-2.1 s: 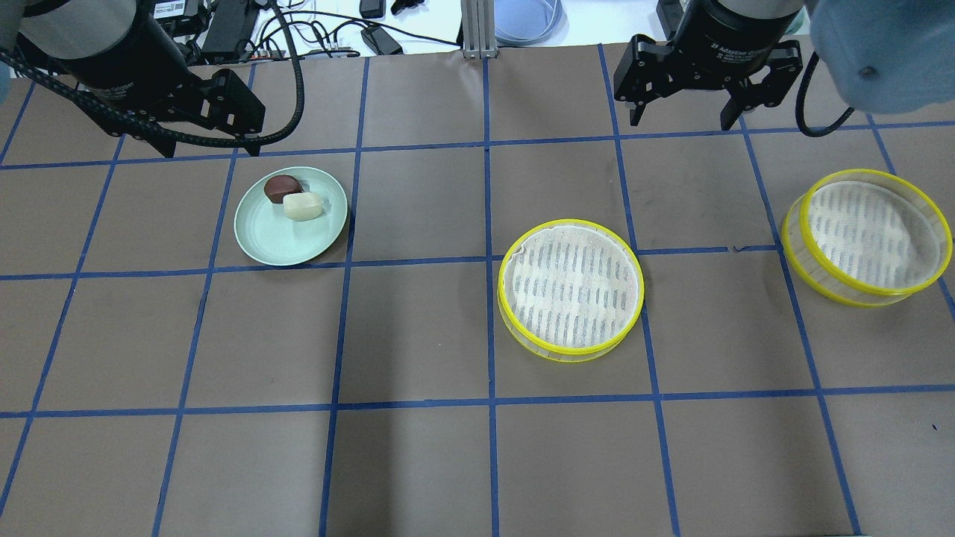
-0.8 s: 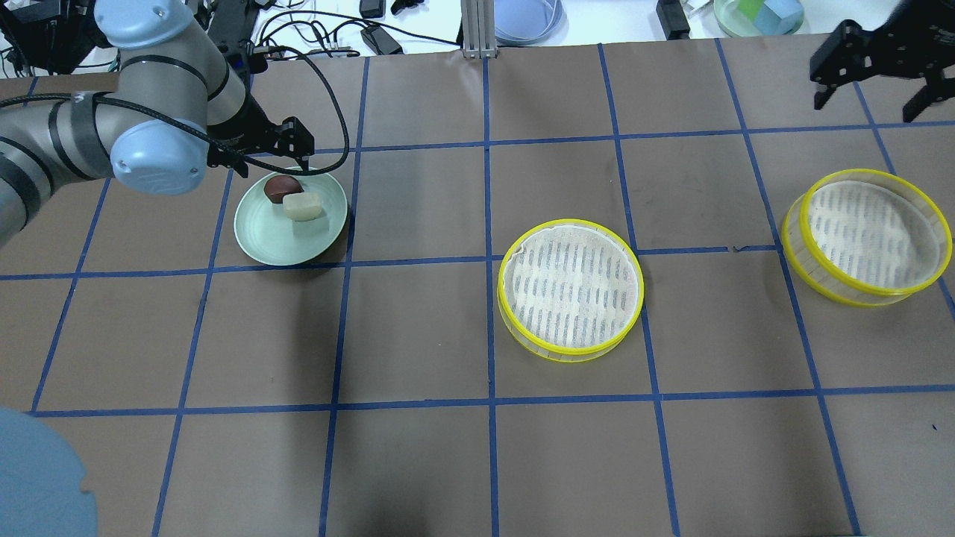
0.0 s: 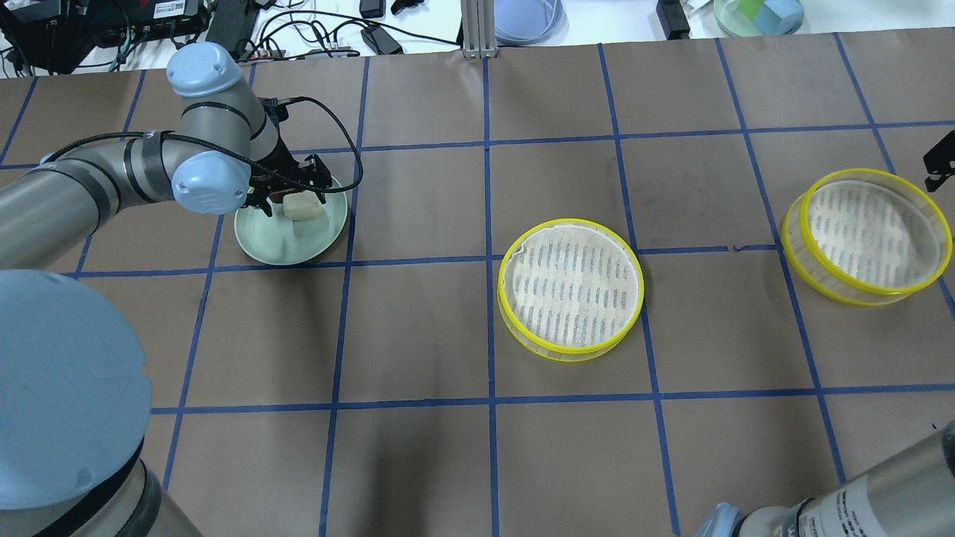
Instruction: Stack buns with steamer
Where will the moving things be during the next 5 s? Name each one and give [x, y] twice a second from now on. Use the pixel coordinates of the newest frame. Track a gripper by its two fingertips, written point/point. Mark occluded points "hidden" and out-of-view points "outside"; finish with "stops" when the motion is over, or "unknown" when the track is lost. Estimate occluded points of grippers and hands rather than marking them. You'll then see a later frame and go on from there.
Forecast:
white bun: [303, 206] [300, 206] hidden hidden hidden [547, 275] [531, 289] [531, 289] [531, 289] hidden hidden
yellow-rimmed steamer basket: [867, 237] [867, 237] [861, 228] [862, 221] [865, 211] [843, 195] [785, 184] [696, 188] [623, 212] [593, 241] [585, 260]
robot's left gripper: [273, 212]/[322, 200] [289, 219]/[315, 212] [301, 198]/[306, 197] [398, 199]/[402, 197] [537, 251]/[541, 249] [548, 277]/[580, 261] [477, 228]/[534, 205] [319, 168]/[375, 153] [249, 166]/[299, 158] [260, 187]/[307, 180] [267, 191]/[308, 185]
robot's right gripper: [932, 186]/outside [913, 210]/outside [913, 216]/[942, 214] [928, 213]/[933, 213] [944, 199]/[949, 198] [923, 184]/[929, 184] [872, 173]/[878, 173] [782, 178]/[789, 179] [694, 211]/[700, 212] [666, 238]/[672, 238] [656, 252]/[661, 252]

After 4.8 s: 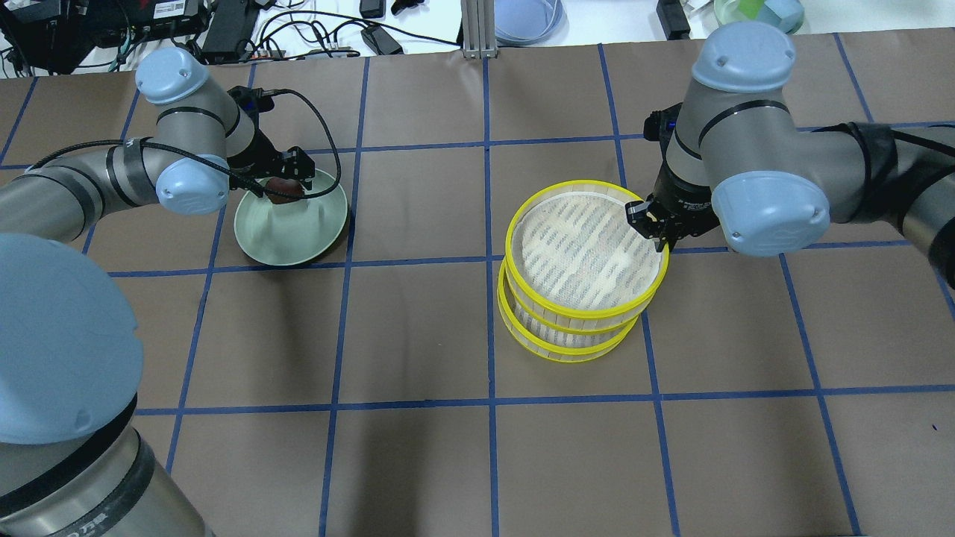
brown bun: [284, 188] [282, 188] [279, 186] [268, 173] [254, 162] [241, 157] [237, 158] [263, 160] [309, 169] [417, 208] [530, 232]
yellow-rimmed steamer basket: [586, 257] [583, 266] [580, 273] [579, 273] [578, 271] [576, 270] [577, 275] stops
robot's left gripper: [264, 193]/[310, 185] [276, 189]/[299, 185] [276, 185]/[285, 184] [264, 170]/[272, 169] [251, 159]/[259, 158] [237, 152]/[247, 152] [234, 152]/[243, 152] [259, 154]/[269, 153] [304, 164]/[314, 162] [410, 201]/[420, 198] [529, 230]/[538, 224]
robot's right gripper: [660, 247]/[665, 247] [653, 261]/[659, 261] [652, 263]/[657, 263] [650, 264]/[656, 263] [649, 260]/[655, 260] [648, 258]/[654, 258] [648, 264]/[654, 263] [648, 272]/[655, 272] [632, 236]/[684, 232] [650, 125]/[725, 122] [668, 92]/[754, 89]

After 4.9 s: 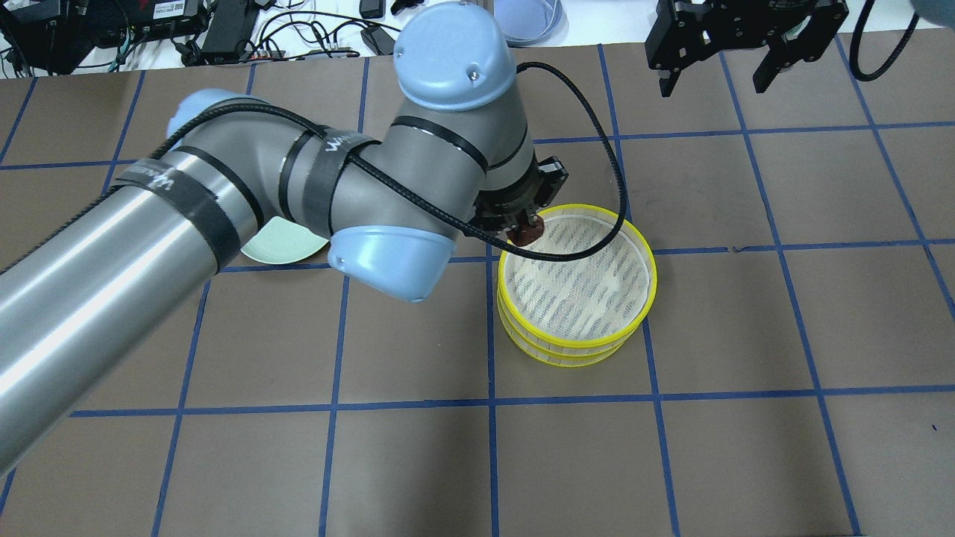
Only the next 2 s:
brown bun: [525, 230] [557, 252] [540, 272] stops
robot's left gripper: [518, 228]/[527, 222] [550, 253]/[565, 243] [511, 251]/[563, 222] [410, 202]/[473, 182] [243, 141]/[318, 131]
robot's right gripper: [667, 91]/[753, 88] [670, 115]/[758, 112] [669, 123]/[755, 119] [667, 126]/[753, 123] [661, 143]/[744, 140]

